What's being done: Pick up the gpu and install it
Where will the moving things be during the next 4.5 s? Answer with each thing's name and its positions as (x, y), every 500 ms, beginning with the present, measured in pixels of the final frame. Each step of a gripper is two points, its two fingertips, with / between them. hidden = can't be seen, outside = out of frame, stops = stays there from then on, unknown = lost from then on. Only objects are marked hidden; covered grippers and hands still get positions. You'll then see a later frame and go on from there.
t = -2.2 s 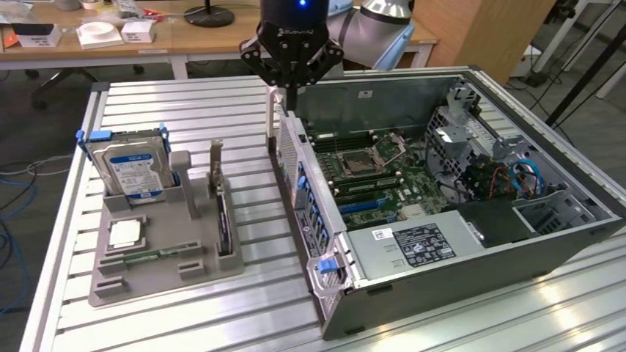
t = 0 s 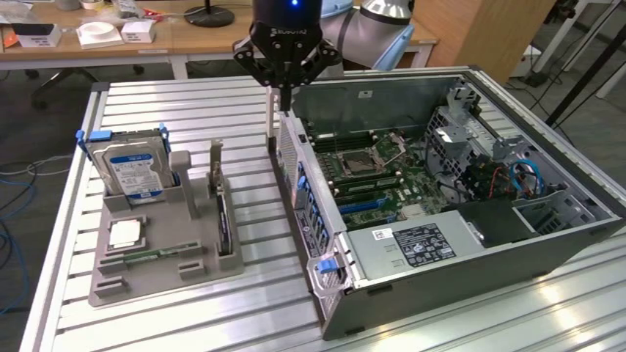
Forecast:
gripper: (284, 108)/(284, 108) (283, 108)/(282, 108) (281, 108)/(281, 108) (279, 108)/(279, 108) (278, 108)/(277, 108) (276, 108)/(276, 109) (275, 109)/(275, 109) stops

